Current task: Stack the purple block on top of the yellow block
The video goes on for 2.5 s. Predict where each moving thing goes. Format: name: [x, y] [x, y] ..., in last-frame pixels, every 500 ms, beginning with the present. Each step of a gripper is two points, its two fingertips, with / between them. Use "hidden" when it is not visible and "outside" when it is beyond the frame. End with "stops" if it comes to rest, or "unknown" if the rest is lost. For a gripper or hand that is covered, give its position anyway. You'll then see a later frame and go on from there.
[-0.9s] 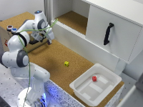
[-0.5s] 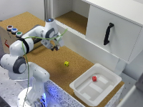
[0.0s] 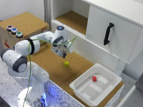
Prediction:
purple block: [64, 54] [67, 59] [68, 59] [66, 59] [66, 60] [66, 61]
gripper: [66, 51]/[64, 50] [70, 56]/[68, 54] [71, 56]/[68, 55] [69, 56]/[67, 55] [69, 57]/[67, 56] [69, 58]/[67, 57]

